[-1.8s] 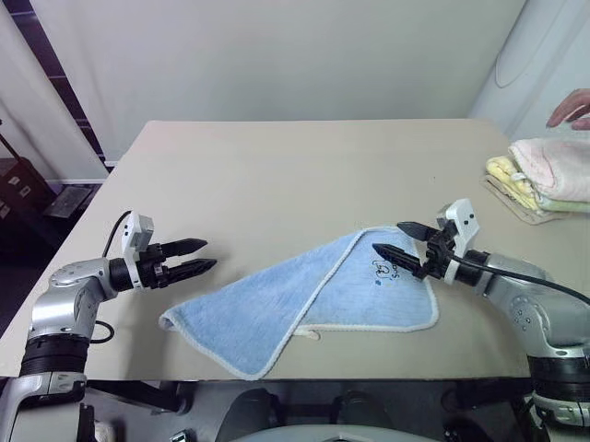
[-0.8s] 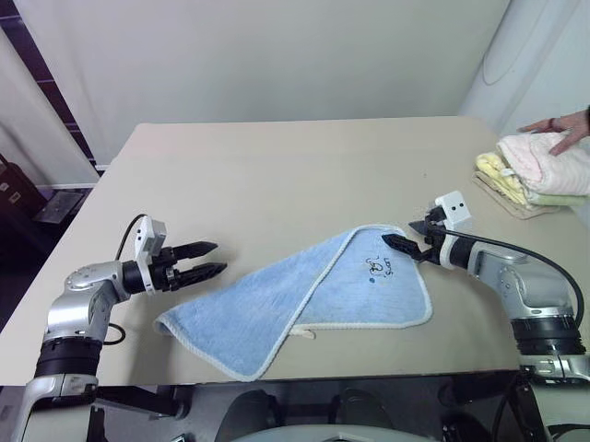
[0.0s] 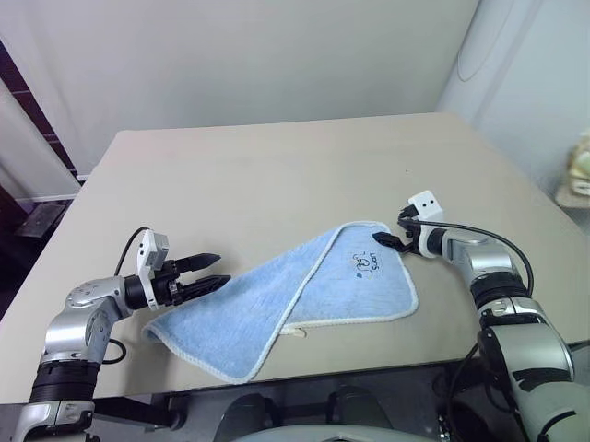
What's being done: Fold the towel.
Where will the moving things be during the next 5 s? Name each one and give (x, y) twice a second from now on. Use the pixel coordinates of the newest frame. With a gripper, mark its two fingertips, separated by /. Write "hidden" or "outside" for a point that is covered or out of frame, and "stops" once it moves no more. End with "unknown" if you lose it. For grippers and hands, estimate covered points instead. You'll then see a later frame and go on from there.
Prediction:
light blue towel: (289, 295) (290, 294) (294, 275) (310, 248) (321, 238) (321, 240) (321, 241) (330, 241) (336, 242) (340, 234) (322, 201)
left gripper: (220, 257)/(230, 276) (226, 250)/(236, 270) (247, 239)/(256, 263) (279, 259)/(286, 286) (295, 287)/(299, 316) (294, 288)/(295, 323) (294, 287)/(292, 326) (305, 291)/(300, 330) (308, 308)/(305, 326) (310, 284)/(310, 288) (242, 182)/(243, 186)
right gripper: (398, 222)/(372, 235) (383, 224)/(373, 230) (374, 182)/(371, 184) (394, 150)/(391, 152) (409, 150)/(407, 152) (412, 155)/(410, 157) (413, 159)/(411, 161) (416, 162)/(414, 164) (420, 162)/(417, 164) (424, 156)/(421, 158) (436, 150)/(433, 151)

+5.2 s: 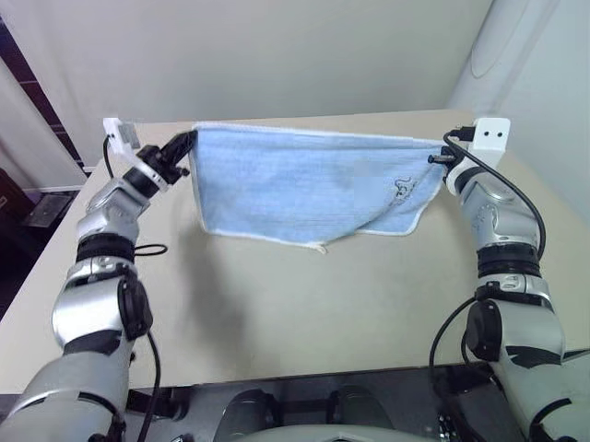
light blue towel: (309, 182) (305, 161) (306, 199) (304, 245) (297, 274) (291, 268) (287, 265) (286, 264) (285, 264) (288, 264) (295, 264)
left gripper: (195, 131)/(197, 134) (185, 118)/(187, 121) (172, 170)/(174, 173) (163, 224)/(165, 227) (157, 262)/(159, 264) (165, 246)/(167, 249) (165, 249)/(167, 252) (172, 239)/(179, 242) (191, 217)/(197, 224) (206, 213)/(214, 222) (208, 217)/(215, 226)
right gripper: (443, 147)/(441, 149) (436, 128)/(433, 131) (447, 188)/(445, 190) (447, 237)/(444, 239) (442, 268)/(439, 271) (408, 245)/(405, 247) (395, 240)/(392, 241) (387, 254)/(382, 261) (372, 277)/(375, 292) (373, 287)/(379, 300) (393, 275)/(397, 284)

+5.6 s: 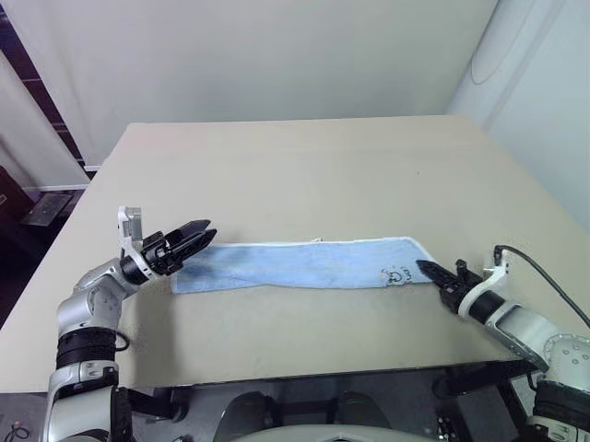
light blue towel: (303, 264) (333, 264) (312, 264) (303, 267) (299, 267) (299, 266) (299, 266) (294, 266) (287, 267) (285, 267) (282, 266)
left gripper: (210, 221)/(217, 230) (217, 227)/(222, 238) (214, 231)/(219, 241) (216, 234)/(221, 245) (242, 230)/(247, 239) (302, 228)/(305, 232) (335, 262)/(336, 264) (289, 257)/(296, 263) (235, 254)/(251, 266) (198, 278)/(212, 283) (196, 283)/(205, 286)
right gripper: (417, 261)/(419, 265) (452, 246)/(454, 251) (356, 256)/(358, 260) (339, 266)/(329, 272) (346, 254)/(332, 262) (370, 227)/(366, 231) (350, 250)/(348, 251) (344, 237)/(342, 239) (335, 225)/(333, 228) (319, 208)/(316, 210) (329, 210)/(326, 212)

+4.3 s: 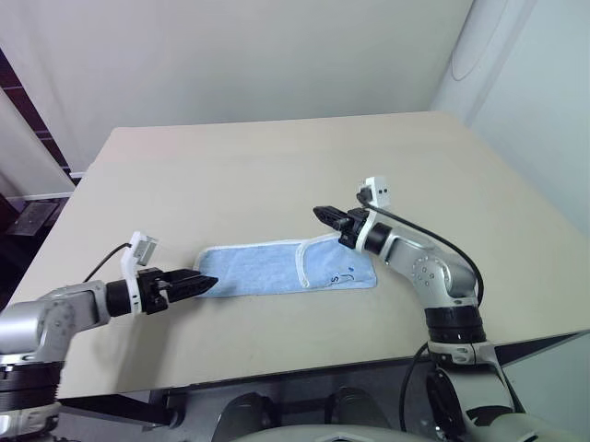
light blue towel: (288, 267) (281, 266) (284, 265) (284, 265) (290, 262) (306, 256) (320, 257) (334, 257) stops
left gripper: (201, 274)/(218, 280) (194, 285)/(203, 288) (200, 280)/(208, 284) (210, 292)/(211, 295) (222, 275)/(223, 278) (275, 254)/(277, 257) (321, 261)/(322, 264) (366, 269)/(367, 271) (344, 253)/(345, 254) (314, 231)/(315, 233) (306, 230)/(311, 239)
right gripper: (315, 207)/(313, 210) (324, 208)/(322, 211) (335, 212)/(332, 214) (341, 215)/(339, 217) (354, 218)/(351, 220) (378, 215)/(375, 217) (395, 215)/(392, 217) (412, 215)/(409, 217) (393, 211)/(390, 214) (371, 208)/(368, 211) (365, 217)/(355, 220)

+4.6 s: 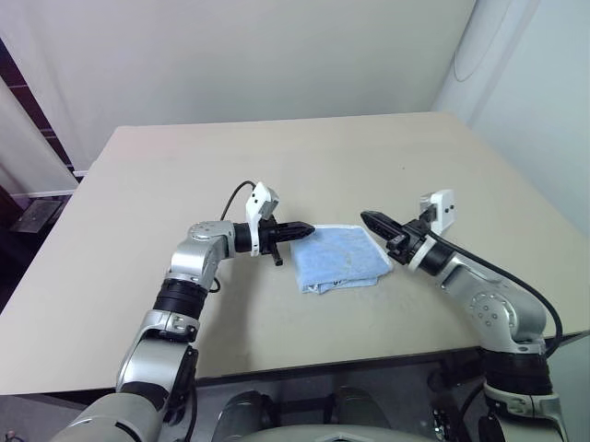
light blue towel: (338, 259) (337, 259) (336, 259) (333, 259) (327, 259) (327, 257) (386, 205) (466, 219) (466, 226) (465, 229) (456, 226)
left gripper: (314, 227)/(315, 229) (304, 231)/(310, 241) (293, 235)/(305, 253) (270, 250)/(281, 276) (250, 269)/(261, 296) (255, 269)/(266, 297) (270, 267)/(280, 296) (273, 260)/(284, 286) (266, 272)/(278, 299) (256, 274)/(269, 300) (242, 274)/(258, 301)
right gripper: (363, 212)/(360, 215) (365, 218)/(354, 221) (367, 224)/(348, 228) (367, 244)/(361, 246) (337, 264)/(344, 265) (339, 261)/(343, 262) (384, 208)/(387, 212) (466, 221)/(467, 226) (463, 227)/(465, 239) (456, 223)/(447, 238) (436, 218)/(407, 222)

